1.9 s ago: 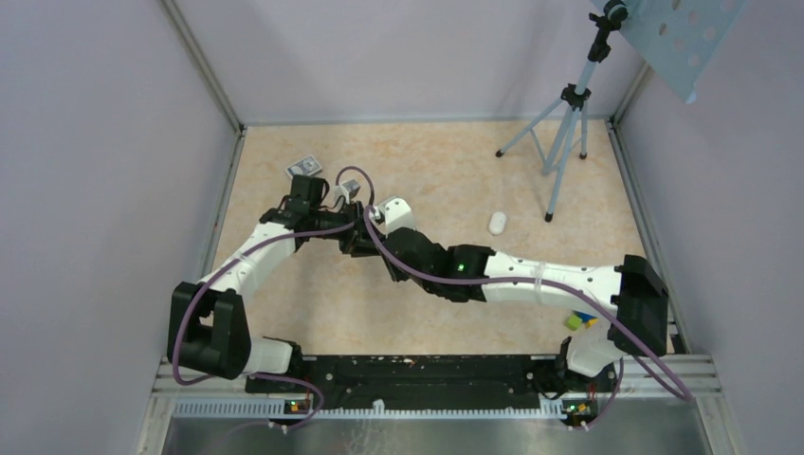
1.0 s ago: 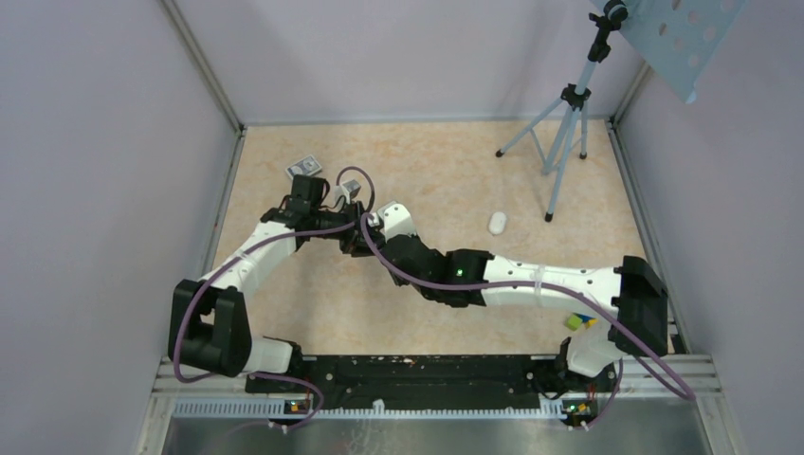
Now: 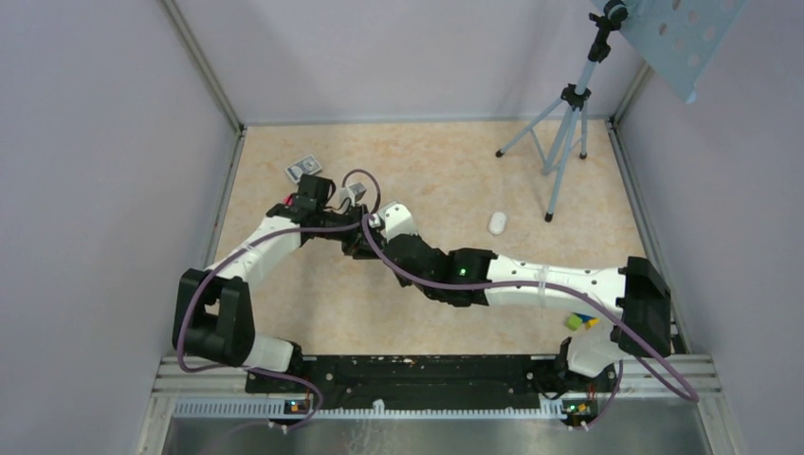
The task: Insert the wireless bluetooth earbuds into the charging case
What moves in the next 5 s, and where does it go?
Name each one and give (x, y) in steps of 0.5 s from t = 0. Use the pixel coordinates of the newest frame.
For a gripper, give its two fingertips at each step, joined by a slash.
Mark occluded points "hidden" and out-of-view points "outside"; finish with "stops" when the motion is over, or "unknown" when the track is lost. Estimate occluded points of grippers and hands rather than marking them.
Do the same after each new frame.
black charging case: hidden (398, 255) (404, 256) (389, 261) (388, 259) (387, 264) (384, 265) (384, 266) (385, 267) (389, 267) (400, 260)
black earbud: hidden hidden (438, 298) (438, 298) (438, 298) (438, 298) (437, 298) (436, 298) (434, 296) (432, 280) (425, 262)
robot's left gripper: (391, 255)/(395, 251) (389, 255)/(393, 253) (400, 255)/(404, 253) (383, 260)/(387, 258) (382, 257)/(386, 255) (381, 262)/(385, 260) (379, 264)/(384, 262) (378, 265)/(383, 263) (378, 265)/(383, 263) (384, 267)/(388, 265) (395, 261)/(398, 258)
robot's right gripper: (397, 257)/(397, 256) (409, 253)/(409, 253) (423, 254)/(425, 252) (449, 278)/(457, 278) (440, 295)/(451, 298) (433, 289)/(443, 294) (436, 293)/(445, 297) (436, 294)/(442, 296) (436, 294)/(440, 295) (434, 272)/(438, 273) (425, 237)/(429, 236)

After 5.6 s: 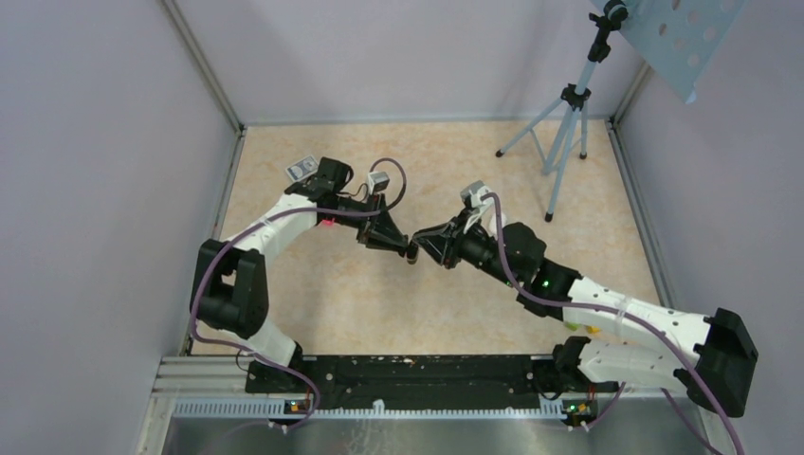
black charging case: (412, 251) (412, 250) (412, 248) (412, 248) (412, 248) (412, 249) (412, 249) (413, 249) (413, 249) (414, 249) (423, 239)
robot's right gripper: (415, 234)/(418, 231) (414, 239)/(416, 236) (413, 240)/(416, 237) (411, 241)/(414, 239) (412, 243)/(414, 240) (412, 244)/(415, 241) (411, 244)/(414, 241) (414, 246)/(417, 243) (412, 251)/(422, 240) (415, 246)/(429, 233) (470, 220)/(492, 219)

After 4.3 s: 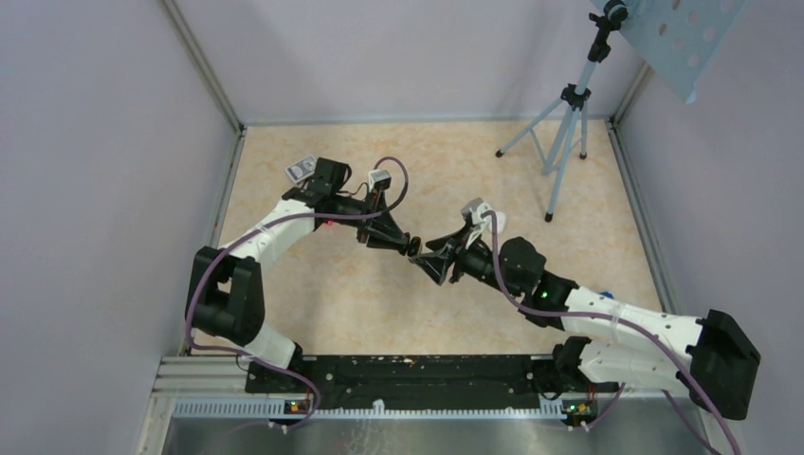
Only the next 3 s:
black charging case: (413, 249) (415, 249) (440, 219) (454, 208) stops
robot's left gripper: (406, 246)/(408, 241) (407, 245)/(409, 241) (433, 220)/(435, 217) (450, 207)/(453, 205) (439, 204)/(457, 193) (381, 174)/(412, 174) (330, 238)/(364, 236)
robot's right gripper: (413, 255)/(425, 243) (448, 218)/(470, 211) (482, 232)/(504, 233) (499, 239)/(522, 242) (497, 239)/(520, 242) (492, 237)/(532, 240) (482, 238)/(521, 239)

